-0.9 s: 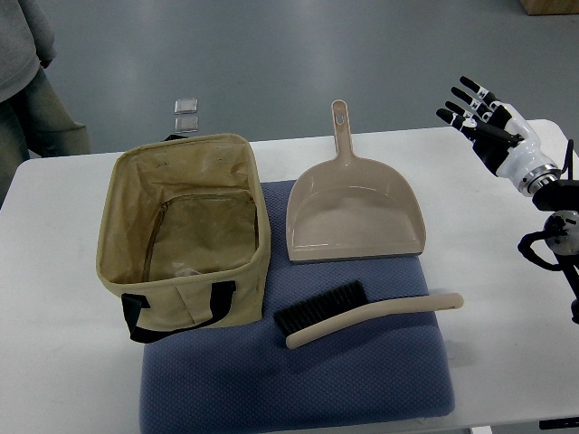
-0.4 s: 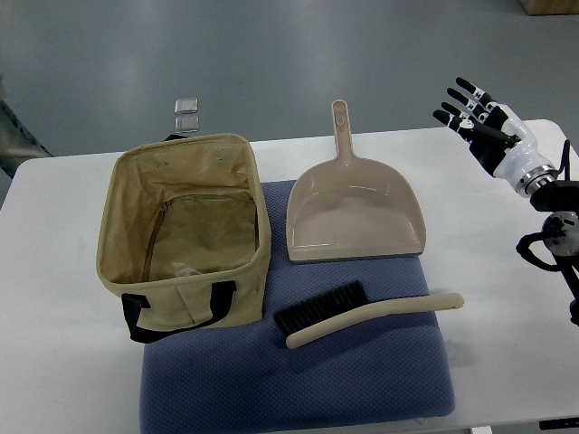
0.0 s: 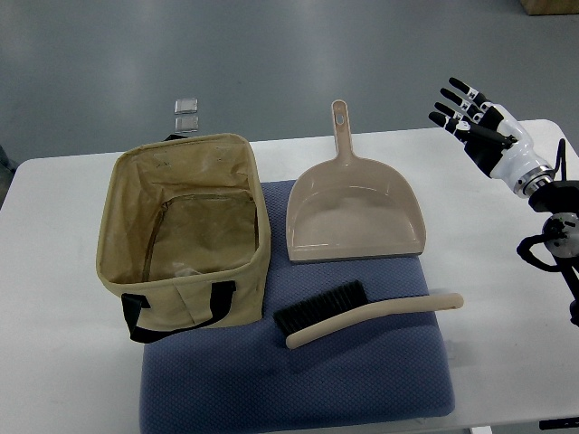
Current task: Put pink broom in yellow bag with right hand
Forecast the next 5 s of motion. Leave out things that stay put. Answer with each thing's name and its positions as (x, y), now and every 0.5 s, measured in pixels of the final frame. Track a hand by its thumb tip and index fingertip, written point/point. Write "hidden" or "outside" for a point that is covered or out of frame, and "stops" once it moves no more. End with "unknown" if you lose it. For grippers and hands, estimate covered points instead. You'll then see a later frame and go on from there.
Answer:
white and black robot hand: (460, 126)/(451, 80) (461, 123)/(451, 76) (455, 127)/(445, 80) (448, 132)/(433, 83) (434, 148)/(415, 95) (402, 184)/(390, 120) (411, 247)/(377, 179) (420, 294)/(374, 232) (418, 311)/(375, 260) (413, 321)/(380, 282) (413, 298)/(392, 272)

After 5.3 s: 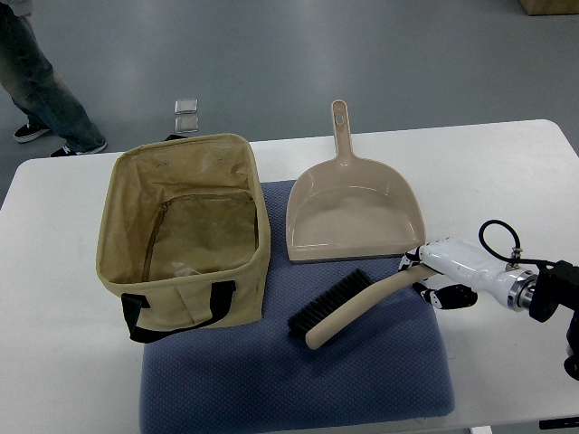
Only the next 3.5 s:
pink broom with black bristles: (359, 301) (365, 180) (297, 142) (237, 146) (189, 212) stops
white and black robot hand: (413, 285)/(400, 267) (431, 170)/(419, 152) (366, 124)/(352, 104) (324, 106)/(302, 66) (318, 130)/(280, 43) (371, 124)/(343, 52) (423, 119)/(406, 61) (465, 114)/(457, 69)

